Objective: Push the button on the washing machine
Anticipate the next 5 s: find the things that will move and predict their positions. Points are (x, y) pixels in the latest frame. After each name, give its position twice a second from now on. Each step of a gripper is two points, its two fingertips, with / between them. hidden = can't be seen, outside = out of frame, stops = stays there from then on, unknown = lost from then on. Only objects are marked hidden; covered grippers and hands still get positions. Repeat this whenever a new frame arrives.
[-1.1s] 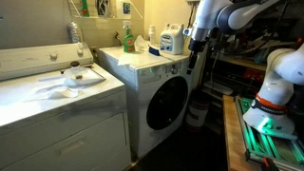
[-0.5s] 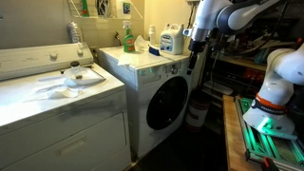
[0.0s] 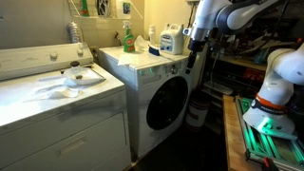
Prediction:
gripper: (188, 67)/(187, 73) (187, 65)/(181, 70) (183, 70)/(179, 72) (179, 75)/(179, 75) (175, 76)/(175, 76) (174, 74)/(174, 74) (173, 75)/(173, 75) (172, 76)/(172, 77) (170, 77)/(170, 77) stops

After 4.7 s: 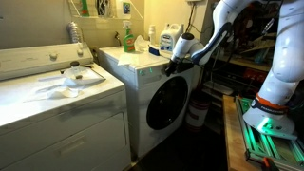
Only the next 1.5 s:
gripper: (168, 76)/(168, 76) (168, 76)/(168, 76) (173, 81)/(173, 81) (183, 76)/(178, 78)

